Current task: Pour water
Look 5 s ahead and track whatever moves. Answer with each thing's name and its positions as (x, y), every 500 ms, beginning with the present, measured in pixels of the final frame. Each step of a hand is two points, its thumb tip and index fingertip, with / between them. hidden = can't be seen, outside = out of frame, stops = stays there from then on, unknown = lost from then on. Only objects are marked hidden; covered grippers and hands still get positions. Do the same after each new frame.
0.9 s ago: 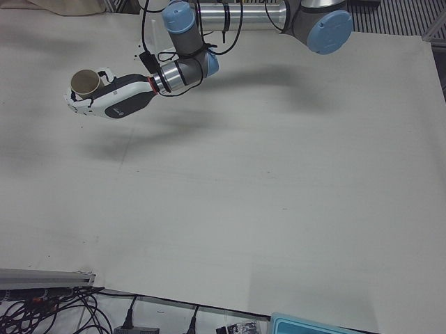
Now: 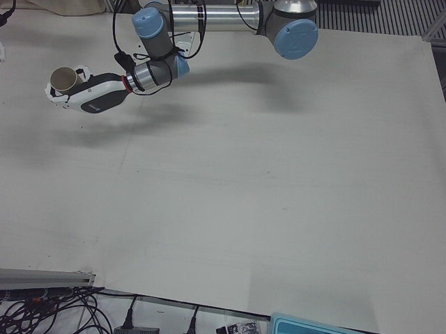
beige cup: (67, 81) (66, 82) (64, 83) (61, 86) (95, 131) (136, 178) (237, 204) (308, 205) (362, 192) (386, 180) (392, 177)
white five-fingered robot hand: (73, 72)/(49, 86) (72, 73)/(47, 87) (71, 74)/(46, 88) (68, 76)/(43, 92) (100, 118)/(76, 139) (137, 161)/(116, 189) (229, 190)/(222, 216) (295, 193)/(296, 218) (347, 182)/(352, 205) (370, 172)/(377, 192) (376, 169)/(383, 190)

